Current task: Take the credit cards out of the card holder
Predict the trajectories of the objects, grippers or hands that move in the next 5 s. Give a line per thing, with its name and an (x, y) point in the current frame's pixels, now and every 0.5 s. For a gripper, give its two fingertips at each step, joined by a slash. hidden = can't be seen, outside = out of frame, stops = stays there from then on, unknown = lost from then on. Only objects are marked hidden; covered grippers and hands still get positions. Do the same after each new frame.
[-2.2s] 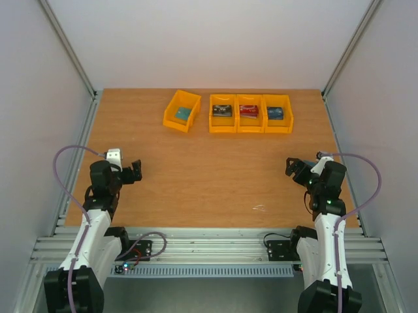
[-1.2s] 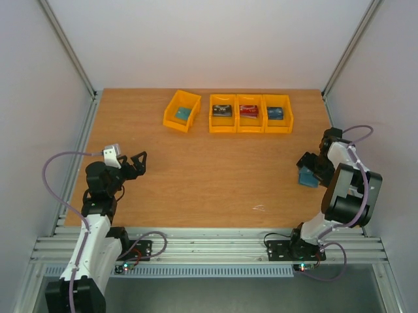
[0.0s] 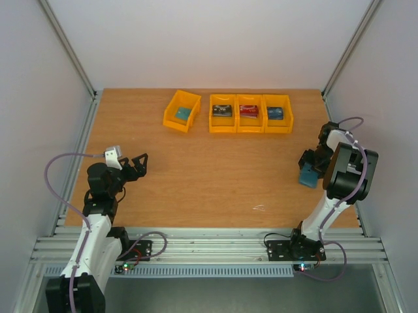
teal card holder: (309, 174) hidden hidden hidden hidden (178, 155) (177, 149) (175, 139) (172, 127) (177, 119) (187, 141)
robot's left gripper: (127, 158)/(146, 155) (128, 158)/(147, 155) (148, 146)/(161, 153) (167, 150)/(170, 163) (165, 145)/(170, 157) (170, 146)/(173, 162) (173, 152)/(173, 153) (164, 128)/(165, 130) (155, 125)/(156, 129) (156, 124)/(157, 129) (162, 136)/(166, 163)
robot's right gripper: (301, 171)/(318, 175) (289, 166)/(304, 169) (219, 160)/(228, 146) (189, 166)/(189, 149) (182, 165)/(182, 147) (177, 162)/(178, 145) (178, 162)/(178, 143) (206, 136)/(219, 105) (184, 138)/(186, 109) (185, 127)/(185, 126) (205, 142)/(205, 140)

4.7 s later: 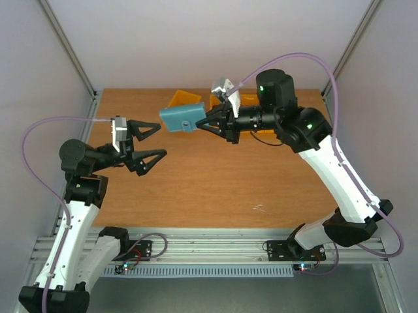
teal card holder: (183, 117) (190, 164) (182, 173) (179, 176) (169, 159) (156, 138) (150, 128) (154, 130) (160, 132) (166, 130) (171, 127)
robot's left gripper: (159, 126)/(165, 152) (167, 152)/(170, 179) (172, 172)/(171, 188) (173, 178)/(173, 179) (159, 143)/(161, 144) (150, 133)/(152, 133) (150, 132)/(151, 131) (152, 134)/(153, 134) (155, 138)/(156, 138) (161, 135)/(162, 135) (165, 130)/(166, 131)
robot's right gripper: (197, 125)/(197, 123) (201, 165)/(201, 163) (194, 174)/(194, 172) (190, 177)/(189, 175) (197, 129)/(206, 113) (155, 131)/(162, 122) (153, 133)/(157, 127) (159, 131)/(161, 127) (170, 131)/(170, 131) (205, 143)/(212, 132) (187, 143)/(195, 124)

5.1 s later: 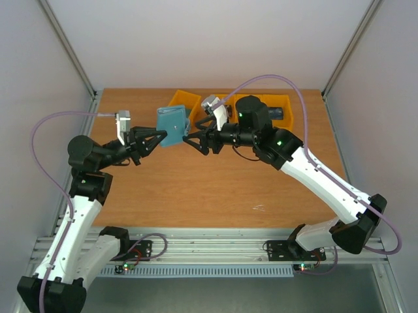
teal card holder: (172, 126) (173, 129) (175, 132) (177, 136) (178, 139) (179, 141) (183, 139) (183, 137) (177, 137) stops
robot's left gripper: (165, 131)/(165, 133) (167, 136)/(167, 138) (167, 137)/(167, 139) (169, 141)/(169, 142) (171, 145)/(171, 147) (167, 128)/(171, 143) (163, 129)/(173, 141) (158, 132)/(172, 142) (158, 131)/(175, 144) (154, 132)/(173, 144) (160, 131)/(175, 144)
robot's right gripper: (186, 141)/(194, 123) (190, 138)/(196, 122) (190, 139)/(194, 123) (193, 137)/(197, 122) (189, 148)/(191, 128) (185, 139)/(185, 139) (208, 131)/(208, 131) (190, 139)/(190, 139) (181, 138)/(181, 138) stops

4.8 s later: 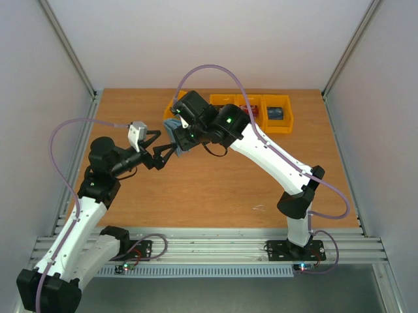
teal card holder: (175, 138) (175, 136) (170, 136) (173, 137) (170, 142) (167, 143) (162, 142) (169, 146) (172, 148) stops
red credit card: hidden hidden hidden hidden (175, 145) hidden (161, 145) (173, 149) (179, 150) stops
robot's left gripper: (160, 132)/(176, 145) (154, 126)/(173, 137) (152, 127)/(171, 137) (160, 132)/(164, 135) (163, 134)/(168, 137) (168, 139)/(168, 140) (151, 140)/(152, 141) (162, 142)/(162, 143) (168, 145)/(168, 145) (143, 132)/(156, 136) (164, 143)/(168, 148)
robot's right gripper: (181, 137)/(181, 137) (181, 137)/(181, 137) (177, 138)/(177, 138) (180, 140)/(180, 140) (182, 146)/(182, 146) (177, 148)/(178, 145) (177, 165)/(187, 143) (181, 159)/(192, 137) (189, 154)/(189, 153) (197, 148)/(197, 147) (198, 150)/(198, 149)

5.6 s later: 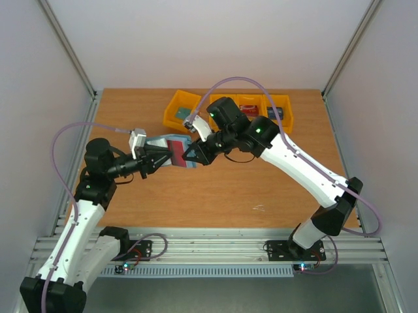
teal card holder: (170, 151) (171, 151) (171, 150) (172, 152) (174, 154) (171, 150) (174, 147) (173, 145) (174, 145) (184, 143) (198, 153)
red credit card: (176, 153) (177, 153) (178, 153) (179, 155) (181, 157) (179, 152) (181, 149) (180, 147) (181, 147) (179, 146) (170, 144)
robot's left gripper: (168, 150)/(171, 153) (170, 153)/(170, 153) (170, 152)/(170, 153) (170, 153)/(170, 153) (171, 157)/(171, 157) (170, 152)/(171, 153) (169, 148)/(170, 151) (172, 148)/(173, 152) (173, 151)/(173, 152) (172, 151)/(172, 151) (163, 149)/(163, 149)
robot's right gripper: (184, 158)/(184, 157) (184, 160)/(184, 159) (187, 165)/(188, 158) (192, 161)/(192, 160) (195, 162)/(195, 162) (193, 158)/(193, 157) (195, 156)/(195, 155) (193, 155)/(193, 155) (193, 154)/(193, 154) (204, 152)/(204, 151) (214, 158)/(214, 158)

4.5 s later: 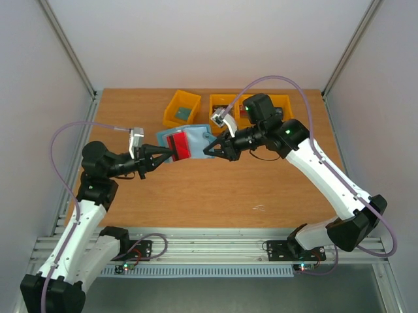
teal card holder: (185, 143) (199, 154) (198, 175) (198, 179) (202, 179) stops
red credit card: (179, 146) (169, 143) (161, 141) (163, 139) (163, 141) (169, 140) (174, 138) (173, 135) (162, 121) (153, 112) (154, 113)
robot's left gripper: (171, 151)/(171, 151) (162, 149)/(162, 149) (151, 144)/(151, 144) (157, 142)/(157, 142) (156, 145)/(156, 145) (163, 146)/(163, 146) (167, 144)/(167, 144) (168, 145)/(168, 145) (149, 121)/(149, 121) stops
robot's right gripper: (205, 151)/(205, 151) (213, 161)/(213, 161) (207, 180)/(208, 180) (207, 183)/(209, 183) (211, 178)/(221, 175) (215, 146)/(219, 131) (194, 144)/(193, 128) (193, 141)/(194, 125) (200, 127)/(208, 112) (175, 123)/(185, 114) (166, 124)/(174, 115)

